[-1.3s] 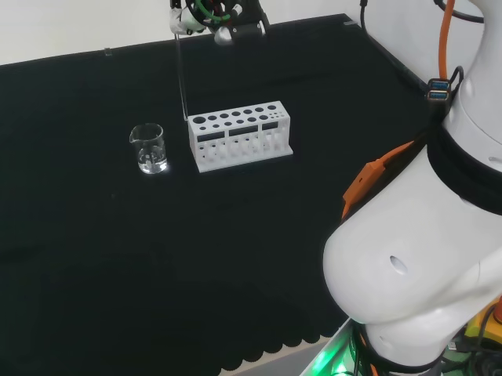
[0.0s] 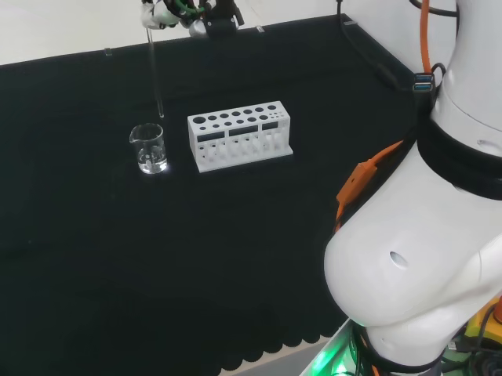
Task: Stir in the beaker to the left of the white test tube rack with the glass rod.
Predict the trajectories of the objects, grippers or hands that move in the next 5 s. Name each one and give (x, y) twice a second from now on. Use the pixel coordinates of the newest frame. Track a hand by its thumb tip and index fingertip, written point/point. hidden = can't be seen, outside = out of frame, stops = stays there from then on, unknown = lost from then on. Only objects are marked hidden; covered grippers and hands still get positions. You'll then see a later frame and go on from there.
glass stirring rod: (155, 68) (140, 72) (135, 77) (140, 85) (147, 99) (149, 115) (144, 116) (142, 112) (149, 112) (143, 114) (135, 115)
five-fingered robot hand: (153, 26)/(145, 24) (138, 30)/(131, 28) (133, 36)/(125, 34) (138, 46)/(130, 43) (146, 61)/(138, 59) (148, 79)/(140, 77) (143, 81)/(135, 79) (140, 77)/(132, 74) (147, 76)/(139, 74) (142, 79)/(135, 77) (134, 80)/(125, 77)

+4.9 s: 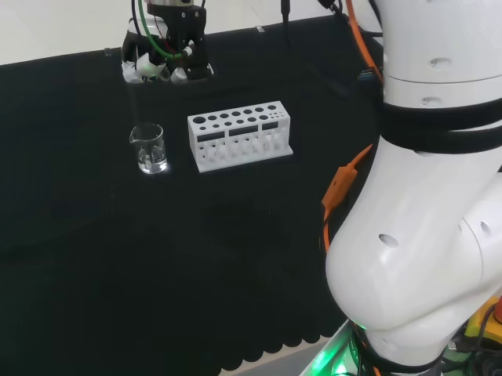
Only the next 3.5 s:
glass stirring rod: (136, 117) (139, 110) (145, 110) (141, 115) (135, 114) (139, 111) (151, 110) (147, 113)
five-fingered robot hand: (135, 81)/(127, 79) (137, 74)/(129, 71) (143, 74)/(135, 71) (140, 80)/(132, 78) (133, 80)/(125, 77) (137, 75)/(129, 73) (149, 73)/(141, 70) (147, 78)/(140, 75)

